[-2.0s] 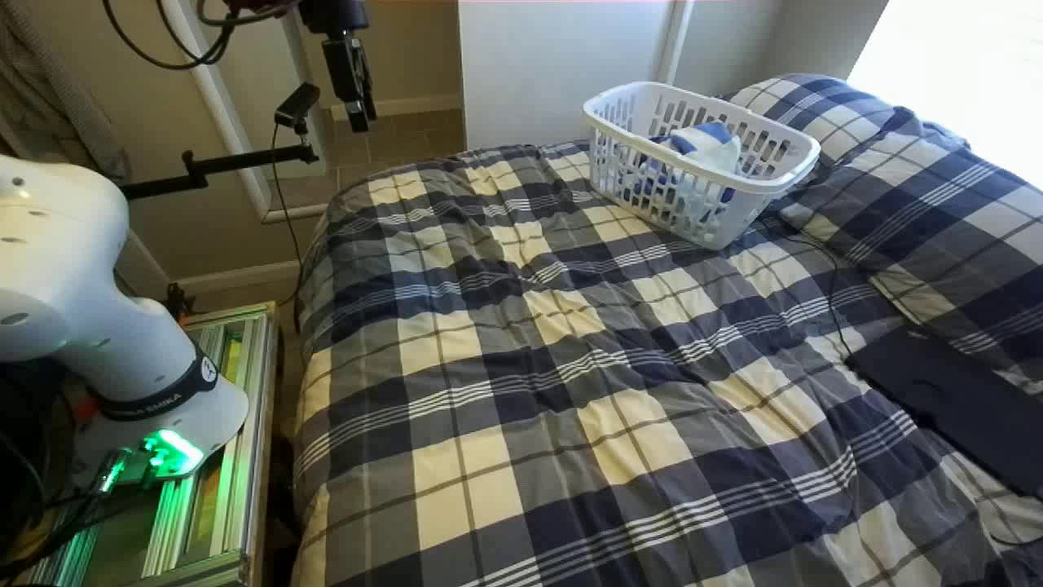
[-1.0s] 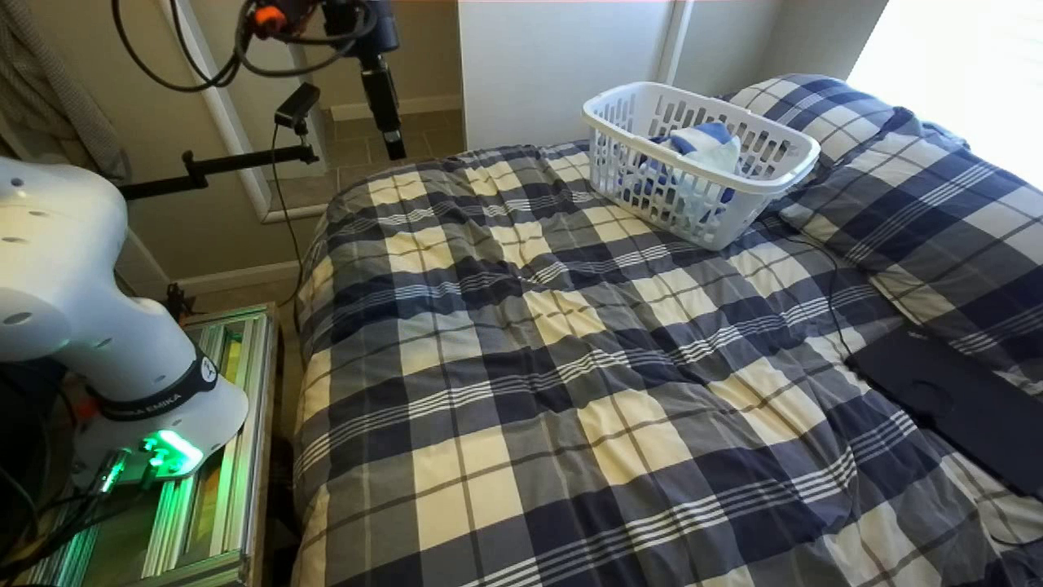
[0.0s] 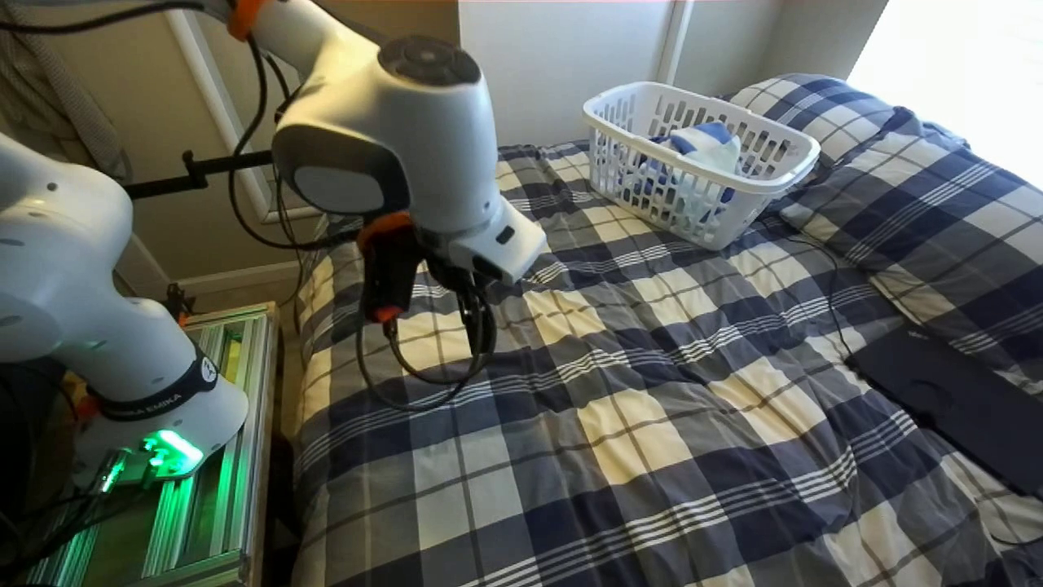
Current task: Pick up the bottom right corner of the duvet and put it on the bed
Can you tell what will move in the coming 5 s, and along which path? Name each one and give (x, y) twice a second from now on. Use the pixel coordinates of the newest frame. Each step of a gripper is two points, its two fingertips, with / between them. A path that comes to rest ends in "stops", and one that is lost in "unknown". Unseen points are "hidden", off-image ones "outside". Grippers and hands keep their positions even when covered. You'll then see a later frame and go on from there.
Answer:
gripper: (482, 350)/(472, 298) (464, 422)/(471, 366) (455, 467)/(467, 410) (456, 470)/(468, 412) (462, 544)/(479, 480) (478, 585)/(495, 531) (495, 562)/(502, 542) (501, 545)/(502, 541) (488, 553)/(493, 542) outside/(489, 560) outside/(484, 572)

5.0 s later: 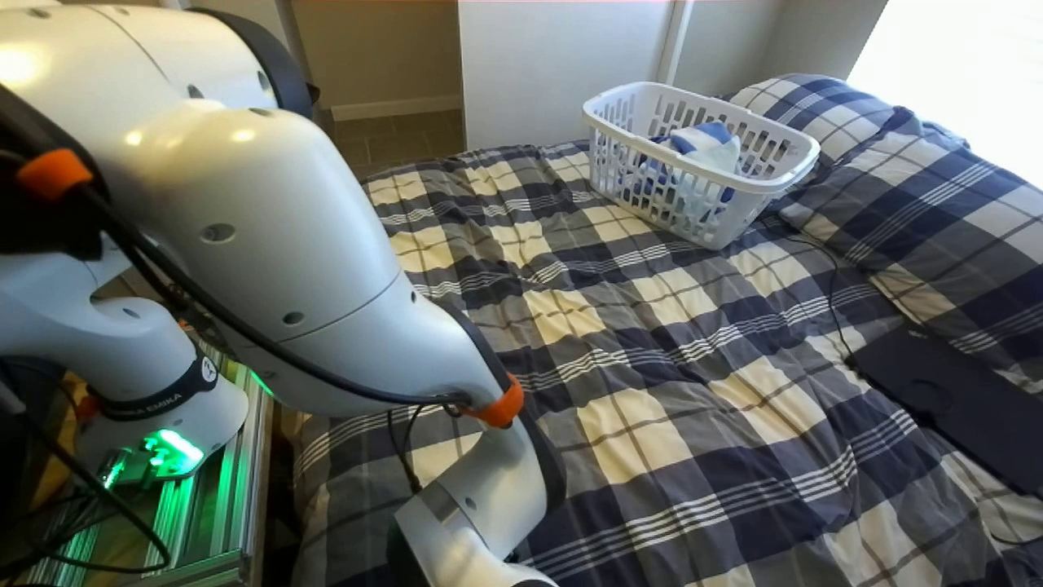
gripper: outside/(484, 572) outside/(490, 574) outside/(485, 585) outside/(488, 585) (487, 574)/(487, 573) (487, 562)/(487, 561) (507, 523)/(507, 522) (525, 488)/(525, 487) (522, 491)/(522, 490) (571, 424)/(570, 423) (605, 317)/(604, 317)

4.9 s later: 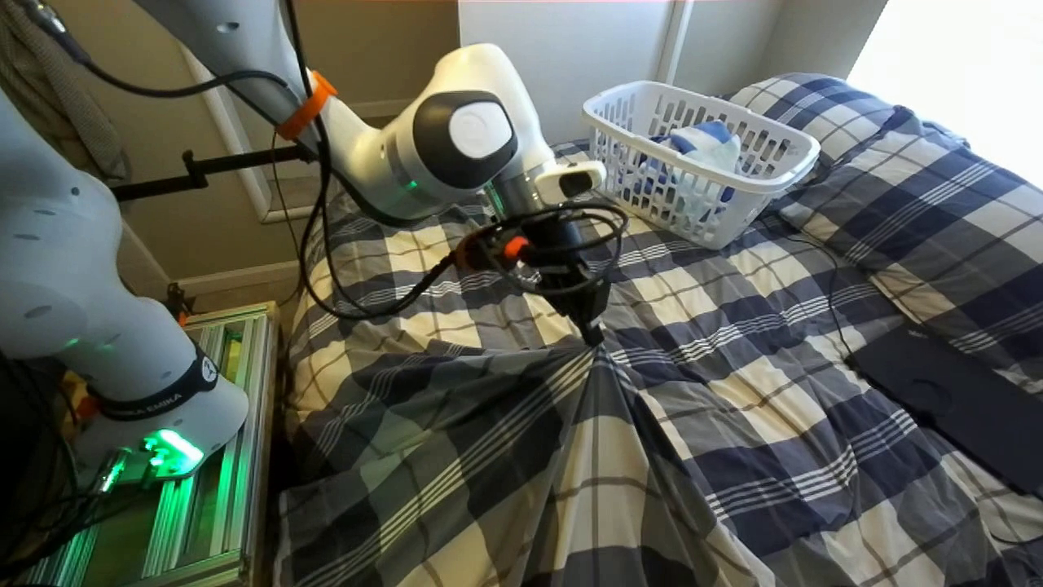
blue plaid duvet: (618, 396) (615, 395) (614, 382) (616, 369) (617, 376) (615, 391) stops
gripper: (597, 343)/(596, 343) (625, 249)/(624, 249) (631, 145)/(630, 146) (649, 45)/(648, 46) (716, 108)/(715, 108) (694, 205)/(693, 205) (652, 291)/(646, 289) (657, 310)/(625, 307) (592, 286)/(554, 268) (509, 388)/(488, 352) (482, 465)/(468, 418)

